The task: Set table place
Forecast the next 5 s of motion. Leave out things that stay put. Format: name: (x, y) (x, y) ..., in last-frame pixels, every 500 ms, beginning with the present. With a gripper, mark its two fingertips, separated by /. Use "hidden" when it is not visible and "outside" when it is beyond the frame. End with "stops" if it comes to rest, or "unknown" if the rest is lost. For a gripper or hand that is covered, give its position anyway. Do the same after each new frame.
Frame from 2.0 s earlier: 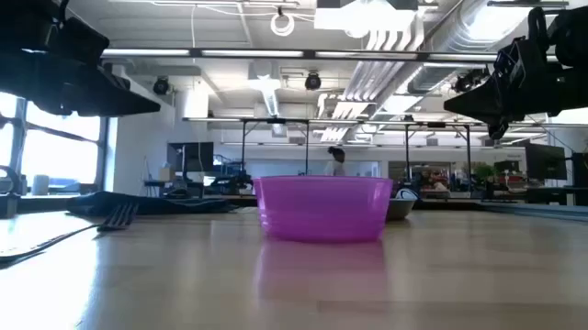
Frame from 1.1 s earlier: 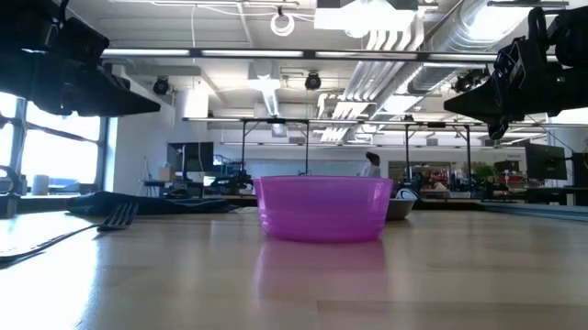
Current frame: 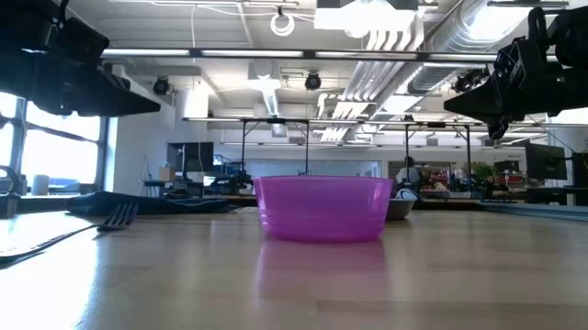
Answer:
purple plastic bowl: (323, 208) (323, 208) (323, 208) (323, 208) (323, 208) (323, 208) (323, 208) (323, 208) (323, 207) (315, 181) (301, 98)
robot's left gripper: (159, 110)/(159, 110) (159, 110)/(159, 110) (165, 100)/(165, 100) (168, 84)/(168, 84) (168, 82)/(168, 81) (166, 79)/(166, 79) (163, 89)/(163, 88) (160, 93)/(160, 93) stops
robot's right gripper: (445, 107)/(445, 107) (445, 107)/(445, 107) (445, 106)/(445, 106) (443, 82)/(443, 82) (398, 97)/(398, 97) (346, 131)/(348, 136) (337, 163)/(336, 168) (329, 175)/(330, 180) (323, 217)/(324, 218) (309, 182)/(310, 182) (303, 82)/(303, 82)

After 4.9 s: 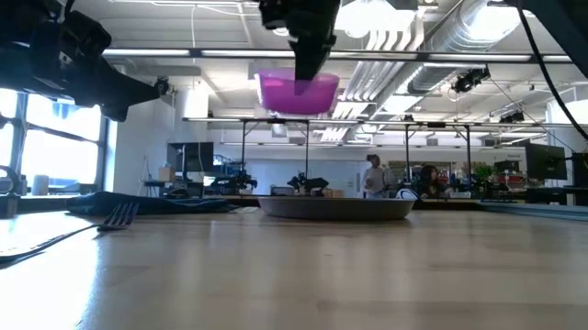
purple plastic bowl: (298, 92) (313, 125) (324, 154) (331, 175) (335, 188) (334, 190) (337, 197) stops
robot's left gripper: (159, 96)/(159, 96) (159, 96)/(159, 96) (159, 97)/(159, 96) (159, 97)/(159, 97) (159, 97)/(159, 96) (159, 97)/(159, 96) (159, 97)/(159, 96) (159, 97)/(159, 97) (159, 97)/(159, 97) (161, 93)/(161, 93) (183, 58)/(183, 58)
robot's right gripper: (300, 93)/(300, 93) (330, 108)/(330, 108) (335, 171)/(335, 171) (339, 189)/(339, 189) (343, 190)/(343, 190) (341, 194)/(341, 194) (344, 200)/(344, 199) (334, 179)/(337, 180) (347, 86)/(350, 87) (425, 58)/(429, 58) (409, 116)/(413, 117)

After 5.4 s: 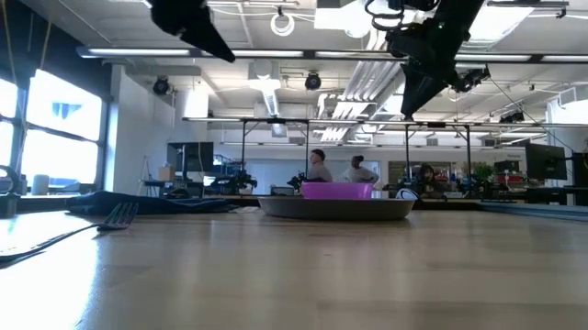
metal fork: (64, 237) (64, 237) (64, 237) (64, 237) (64, 237) (64, 237) (64, 237) (64, 237) (64, 237) (73, 233) (87, 228)
robot's left gripper: (235, 63)/(235, 63) (272, 98)/(272, 98) (268, 150)/(268, 150) (225, 100)/(225, 100) (147, 66)/(147, 66) (130, 67)/(131, 66) (57, 118)/(67, 121) (52, 186)/(84, 192) (52, 225)/(90, 232) (52, 237)/(90, 244) (73, 256)/(77, 257)
robot's right gripper: (405, 114)/(408, 115) (415, 96)/(417, 97) (398, 147)/(398, 147) (386, 119)/(386, 119) (393, 111)/(393, 111) (405, 110)/(405, 110) (405, 104)/(405, 104) (395, 89)/(395, 89) (392, 81)/(392, 81) stops

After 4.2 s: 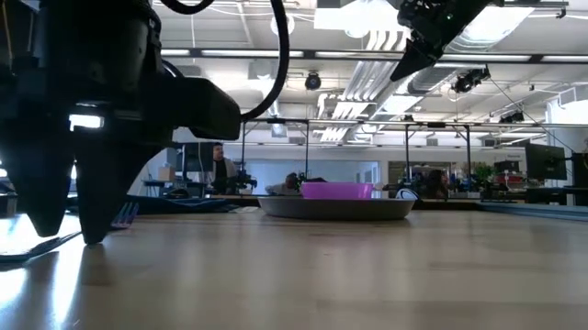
metal fork: (64, 237) (78, 231) (92, 226) (107, 221) stops
robot's left gripper: (51, 232)/(89, 239) (55, 250)/(89, 257) (89, 232)/(90, 232) (121, 113)/(122, 114) (113, 150)/(129, 155) (125, 174)/(149, 182) (154, 136)/(150, 133) (133, 142)/(130, 142) (138, 183)/(111, 179) (136, 207)/(106, 205) (122, 224)/(91, 223)
robot's right gripper: (392, 79)/(392, 79) (392, 79)/(392, 79) (392, 79)/(392, 79) (387, 72)/(387, 72) (388, 72)/(388, 72) (390, 74)/(390, 74) (387, 71)/(387, 71) (386, 73)/(386, 73) (383, 70)/(383, 70) stops

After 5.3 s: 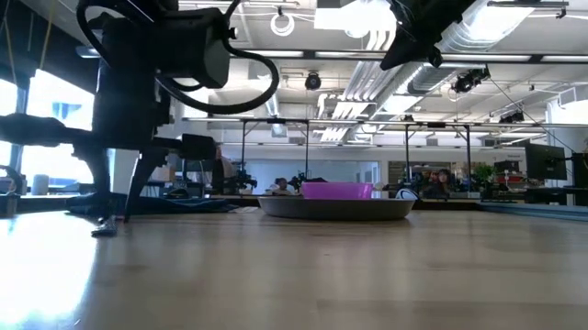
metal fork: (108, 221) (122, 221) (156, 190) (191, 159) (218, 132) (235, 112) (252, 91) (264, 79) (267, 79) (269, 82) (271, 85)
robot's left gripper: (119, 226)/(105, 226) (124, 223)/(124, 223) (166, 193)/(166, 193) (163, 187)/(163, 187) (228, 115)/(228, 115) (250, 89)/(250, 89) (250, 88)/(250, 88) (253, 87)/(253, 88) stops
robot's right gripper: (381, 68)/(381, 68) (381, 66)/(381, 66) (381, 67)/(381, 67) (380, 68)/(380, 68) (376, 63)/(376, 64) (327, 19)/(324, 47) (296, 29)/(294, 61) (299, 31)/(296, 61) (312, 60)/(312, 87) (293, 58)/(294, 86) (292, 64)/(293, 92)

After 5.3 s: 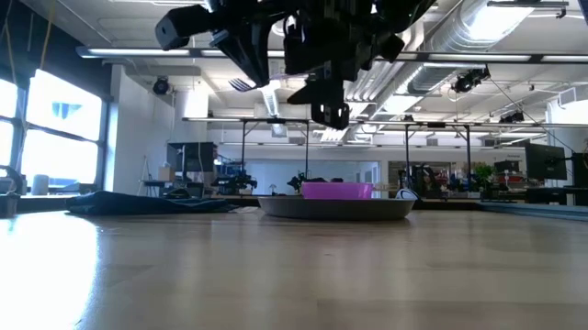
metal fork: (272, 87) (273, 86) (277, 75) (303, 112) (363, 118) (423, 124) (446, 173) (443, 193) (440, 195) (440, 199) (442, 216)
robot's left gripper: (262, 85)/(262, 85) (265, 83)/(265, 83) (274, 72)/(270, 74) (272, 38)/(258, 47) (230, 79)/(220, 86) (237, 82)/(229, 87) (237, 82)/(229, 87) (243, 80)/(235, 84) stops
robot's right gripper: (290, 76)/(292, 102) (298, 80)/(300, 98) (300, 97)/(300, 97) (326, 134)/(326, 134) (420, 88)/(420, 88) (421, 137)/(421, 137) (455, 198)/(455, 198) (452, 220)/(452, 220) (449, 221)/(449, 222) (446, 219)/(450, 222) (441, 209)/(448, 216)

